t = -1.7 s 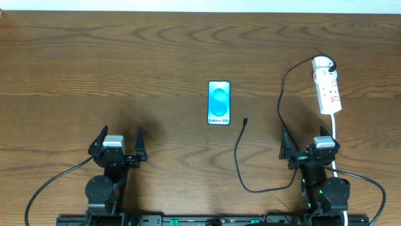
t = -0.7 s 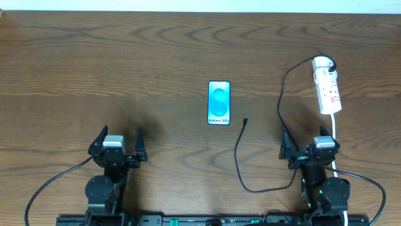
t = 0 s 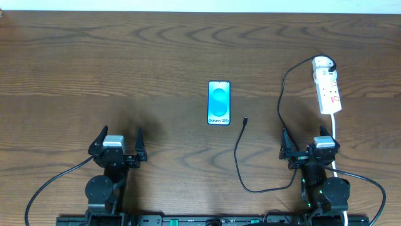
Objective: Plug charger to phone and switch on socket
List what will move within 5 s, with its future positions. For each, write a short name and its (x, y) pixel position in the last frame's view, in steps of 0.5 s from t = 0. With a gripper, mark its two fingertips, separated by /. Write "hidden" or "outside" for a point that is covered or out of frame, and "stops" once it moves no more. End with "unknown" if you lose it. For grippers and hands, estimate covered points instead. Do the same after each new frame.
robot's left gripper: (108, 128)/(139, 129) (108, 128)/(139, 129) (108, 128)/(139, 129) (114, 127)/(145, 130) (108, 113)/(143, 120) (133, 87)/(163, 98) (161, 81)/(188, 80) (184, 103)/(212, 101) (188, 83)/(218, 84) (199, 94)/(226, 93) (210, 95)/(236, 96)

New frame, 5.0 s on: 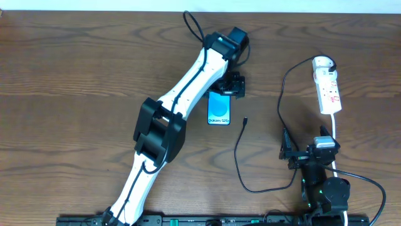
robot's left gripper: (210, 95)/(236, 96) (211, 92)/(237, 94) (209, 95)/(235, 98) (208, 94)/(233, 96) (206, 98)/(231, 99) (206, 102)/(231, 103) (208, 103)/(233, 105) (210, 104)/(234, 106) (210, 103)/(232, 105) (205, 96)/(228, 97) (204, 85)/(233, 85)

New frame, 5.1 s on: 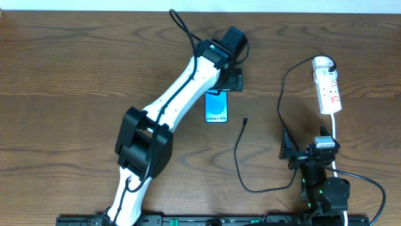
blue smartphone: (216, 100) (216, 100) (216, 100) (216, 100) (218, 92) (213, 75) (207, 59) (203, 54) (198, 52) (194, 50) (194, 50)
robot's left gripper: (205, 86)/(233, 86) (204, 94)/(231, 94) (203, 99)/(229, 100) (206, 99)/(226, 100) (209, 91)/(230, 90) (216, 79)/(232, 66) (205, 64)/(210, 41) (203, 63)/(206, 37) (201, 63)/(204, 36) (193, 59)/(195, 32) (193, 59)/(195, 32)

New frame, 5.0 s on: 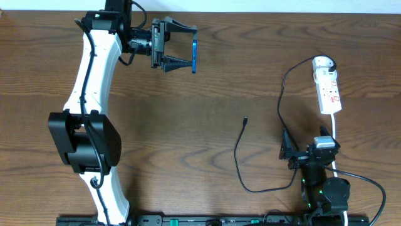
robot's right gripper: (286, 129)/(320, 127) (286, 129)/(320, 127) (280, 133)/(309, 117) (295, 135)/(337, 114) (273, 112)/(299, 73) (216, 78)/(248, 68) (186, 61)/(227, 52) (186, 58)/(220, 56) (185, 57)/(218, 58) (186, 56)/(213, 56) (186, 52)/(207, 53)

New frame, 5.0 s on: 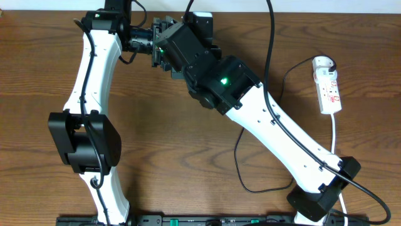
blue smartphone: hidden hidden hidden hidden hidden (221, 44) (218, 42) (206, 40) (196, 37) (192, 36) (192, 35)
robot's left gripper: (192, 58)/(195, 33) (192, 58)/(195, 32) (192, 58)/(195, 32) (192, 58)/(195, 32) (191, 60)/(195, 27) (193, 58)/(196, 25) (194, 55)/(196, 24) (194, 49)/(195, 24) (194, 48)/(195, 25) (194, 44)/(195, 28) (195, 38)/(195, 34)
robot's right gripper: (186, 52)/(207, 53) (189, 49)/(205, 50) (189, 49)/(202, 50) (194, 49)/(199, 49) (199, 47)/(199, 47) (208, 46)/(209, 46) (221, 41)/(221, 41) (212, 43)/(213, 43) (207, 41)/(207, 41) (205, 41)/(205, 41) (204, 40)/(204, 40)

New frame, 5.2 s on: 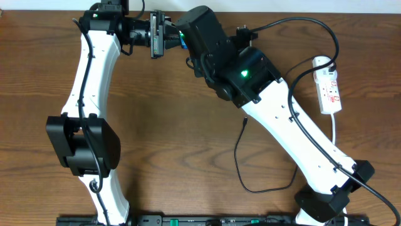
blue smartphone: (192, 34) (194, 35) (192, 43) (182, 53) (177, 58) (176, 58) (176, 58) (176, 58) (176, 58) (177, 57) (179, 56)
robot's left gripper: (195, 37)/(195, 35) (194, 38)/(194, 36) (189, 40)/(190, 39) (178, 52)/(179, 51) (175, 57)/(176, 56) (175, 57)/(176, 56) (175, 57)/(176, 56) (175, 57)/(176, 56) (175, 57)/(176, 56) (175, 57)/(176, 56) (188, 40)/(189, 40)
robot's right gripper: (204, 39)/(204, 41) (206, 18)/(220, 50) (265, 30)/(291, 60) (259, 77)/(288, 89) (243, 109)/(264, 115) (241, 123)/(257, 128) (243, 123)/(253, 127) (244, 124)/(251, 127) (244, 125)/(249, 127) (246, 126)/(247, 126) (240, 122)/(240, 122)

